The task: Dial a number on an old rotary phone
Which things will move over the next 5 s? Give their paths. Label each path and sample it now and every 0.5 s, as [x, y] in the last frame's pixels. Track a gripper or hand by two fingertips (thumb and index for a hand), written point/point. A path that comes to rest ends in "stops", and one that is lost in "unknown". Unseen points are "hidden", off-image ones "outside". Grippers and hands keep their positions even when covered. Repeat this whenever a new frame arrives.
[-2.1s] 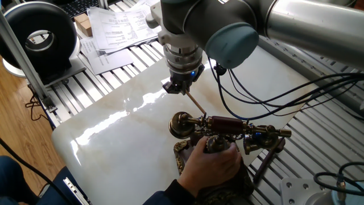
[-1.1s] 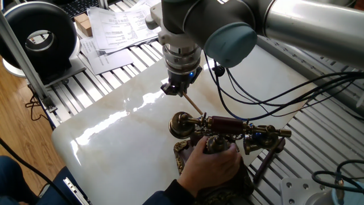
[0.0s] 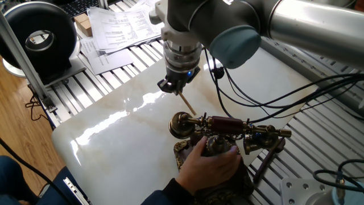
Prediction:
wooden stick: [187, 103] [186, 98] [185, 89] [182, 88] [180, 86] [178, 84] stops
human hand: [205, 137]/[235, 146] [185, 128]/[201, 130] [185, 99]/[198, 92] [187, 96]/[193, 92] [185, 93]/[189, 91] [178, 87]/[183, 85] stops
gripper: [177, 92]/[177, 92] [176, 87]/[176, 87] [175, 80]/[175, 80] [172, 80]/[174, 79] [168, 84]/[177, 78] [168, 84]/[176, 79] [168, 83]/[176, 78] [167, 79]/[174, 75] [168, 83]/[175, 79] [171, 84]/[178, 80] [171, 85]/[178, 81]

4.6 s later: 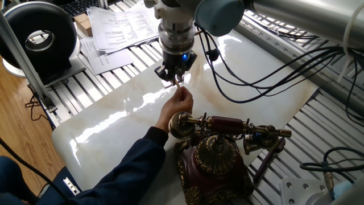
wooden stick: [178, 84] [178, 84] [178, 83] [178, 83] [178, 81] [178, 80] [178, 82] [179, 88] [181, 92] [186, 94] [189, 95]
human hand: [179, 88]/[184, 87] [179, 88]/[184, 87] [179, 88]/[183, 86] [179, 87]/[184, 86] [181, 87]/[185, 85] [197, 96]/[210, 91] [251, 78]/[285, 87] [286, 71]/[305, 79] [291, 68]/[305, 73] [271, 111]/[304, 110] [196, 138]/[229, 144]
gripper: [171, 84]/[178, 80] [171, 85]/[178, 81] [171, 82]/[177, 79] [171, 80]/[176, 77] [173, 79]/[174, 79] [173, 77]/[174, 77] [172, 76]/[172, 76] [172, 81]/[173, 81] [175, 86]/[176, 86] [180, 88]/[180, 88] [183, 89]/[184, 89]

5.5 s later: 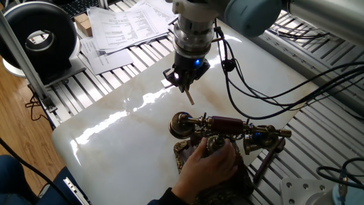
wooden stick: [188, 95] [192, 97] [197, 106] [199, 108] [200, 110] [199, 110] [199, 112] [201, 116] [203, 118] [202, 119] [198, 120]
human hand: [204, 138]/[228, 140] [205, 137]/[231, 143] [205, 137]/[230, 143] [203, 136]/[228, 144] [202, 135]/[226, 144] [201, 134]/[225, 143] [200, 134]/[225, 141] stops
gripper: [183, 89]/[183, 89] [186, 90]/[186, 90] [190, 97]/[191, 97] [192, 101]/[193, 101] [193, 101]/[194, 101] [192, 101]/[192, 101] [193, 104]/[193, 103] [195, 106]/[195, 106] [196, 109]/[197, 109] [196, 111]/[197, 111] [194, 112]/[194, 112]

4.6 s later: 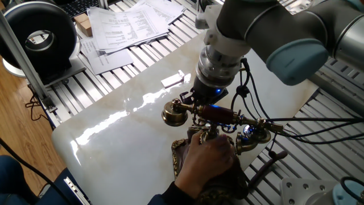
wooden stick: [202, 120] [197, 120] [192, 120] [188, 119] [186, 117] [192, 111] [197, 111] [199, 114] [199, 117] [198, 116] [195, 114]
gripper: [196, 111]/[196, 111] [192, 112]/[192, 112] [186, 112]/[187, 111] [183, 109]/[183, 109] [180, 107]/[181, 107] [186, 103]/[186, 102] [192, 104]/[192, 104] [193, 107]/[194, 107] [193, 109]/[194, 109] [193, 107]/[193, 107] [191, 107]/[191, 107]

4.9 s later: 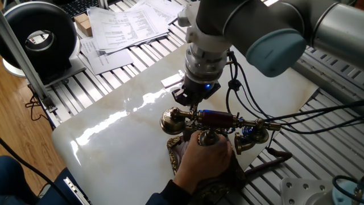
wooden stick: [196, 114] [193, 114] [193, 115] [194, 115] [195, 115] [195, 115] [193, 116] [191, 118] [188, 118] [184, 118] [182, 118]
human hand: [198, 132]/[222, 134] [199, 131]/[222, 134] [199, 130]/[220, 132] [199, 127]/[219, 129] [198, 124]/[218, 125] [198, 122]/[218, 124] [195, 123]/[217, 123] [193, 124]/[215, 123] stops
gripper: [191, 107]/[192, 107] [189, 107]/[189, 106] [189, 108]/[189, 108] [191, 107]/[191, 107] [191, 107]/[191, 107] [190, 107]/[190, 107] [188, 109]/[189, 109] [186, 109]/[187, 109] [183, 110]/[183, 110] [180, 111]/[180, 111] [178, 111]/[178, 111]

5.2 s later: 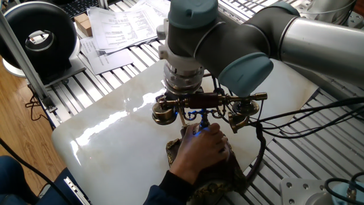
human hand: [192, 125]/[215, 124] [192, 124]/[215, 123] [192, 125]/[215, 124] [192, 125]/[216, 125] [194, 128]/[217, 127] [195, 130]/[218, 130] [197, 133]/[220, 133] [197, 132]/[219, 133] [196, 132]/[219, 133] stops

